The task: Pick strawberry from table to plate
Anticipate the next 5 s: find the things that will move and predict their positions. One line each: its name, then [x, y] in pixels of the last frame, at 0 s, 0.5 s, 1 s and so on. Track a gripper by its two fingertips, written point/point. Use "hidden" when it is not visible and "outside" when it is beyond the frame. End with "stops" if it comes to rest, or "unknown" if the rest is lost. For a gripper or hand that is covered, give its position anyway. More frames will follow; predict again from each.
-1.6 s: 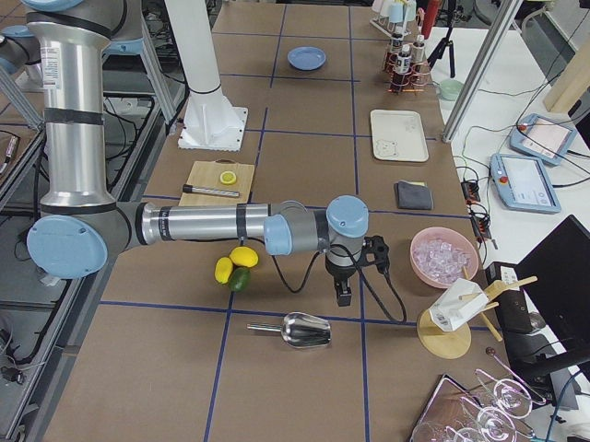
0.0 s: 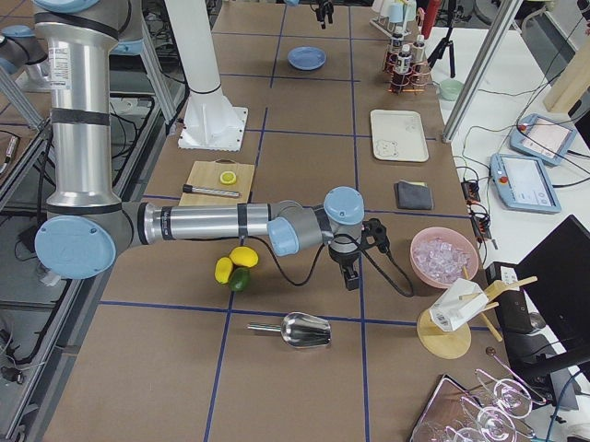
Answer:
blue plate: [306, 58] [306, 58] [306, 58] [310, 63] [315, 67] [317, 74] [314, 93] [311, 112] [308, 130] stops
robot's left gripper: [329, 26]/[322, 31] [317, 38]/[313, 41] [312, 48]/[309, 51] [310, 52]/[307, 54] [311, 55]/[310, 55] [323, 70]/[323, 71] [319, 106]/[319, 106] [311, 119]/[311, 119] [311, 119]/[311, 119] [312, 117]/[311, 120] [330, 84]/[325, 91]

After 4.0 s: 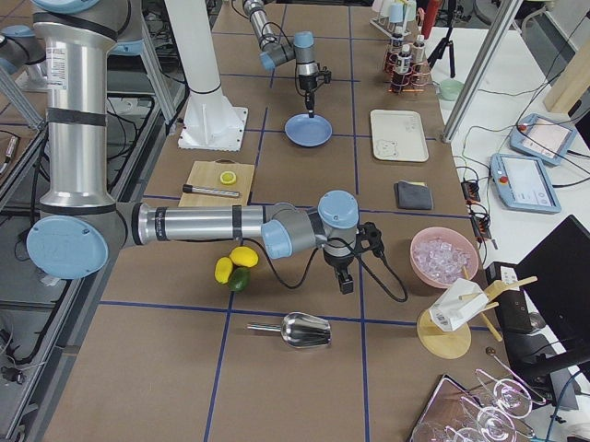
robot's left gripper: [311, 119]/[311, 119] [312, 117]/[311, 119] [328, 87]/[323, 95] [360, 23]/[351, 33] outside outside stops
robot's right gripper: [335, 260]/[344, 288] [335, 260]/[344, 288] [338, 248]/[349, 275] [340, 229]/[351, 256] [332, 217]/[342, 243] [324, 209]/[332, 234] [315, 207]/[320, 231] [305, 217]/[309, 240] [301, 230]/[305, 251] [300, 233]/[304, 252] [300, 235]/[304, 250]

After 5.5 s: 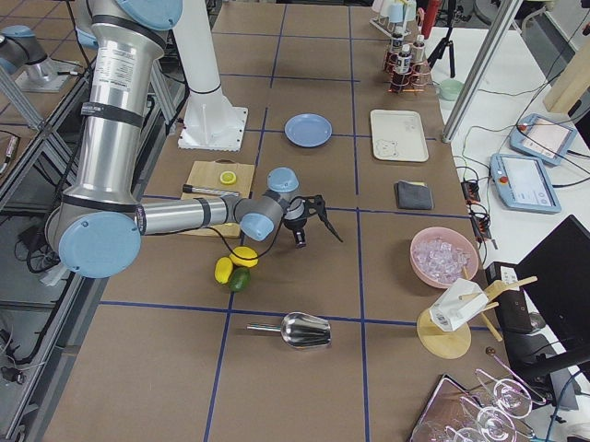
robot's right gripper: [302, 236]/[304, 243] [315, 192]/[317, 199] [319, 138]/[319, 143] [318, 123]/[318, 128] [313, 127]/[312, 131] [311, 130]/[311, 134] [310, 128]/[310, 134] [326, 120]/[326, 133] [368, 171]/[375, 189] [354, 259]/[365, 284] [323, 288]/[327, 321]

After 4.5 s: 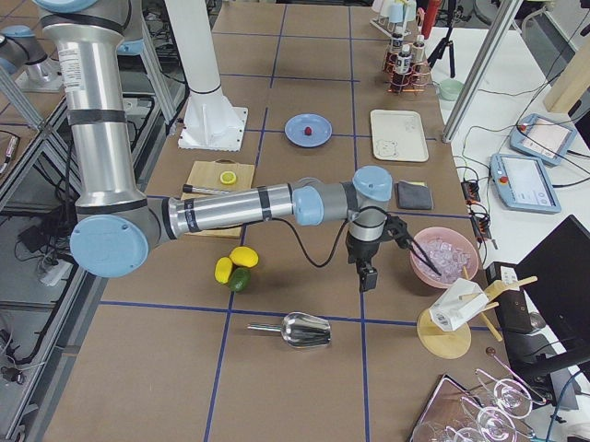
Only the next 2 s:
robot's right gripper: [352, 262]/[363, 288] [321, 289]/[325, 322] [315, 294]/[317, 327] [310, 296]/[311, 330] [308, 298]/[310, 331]

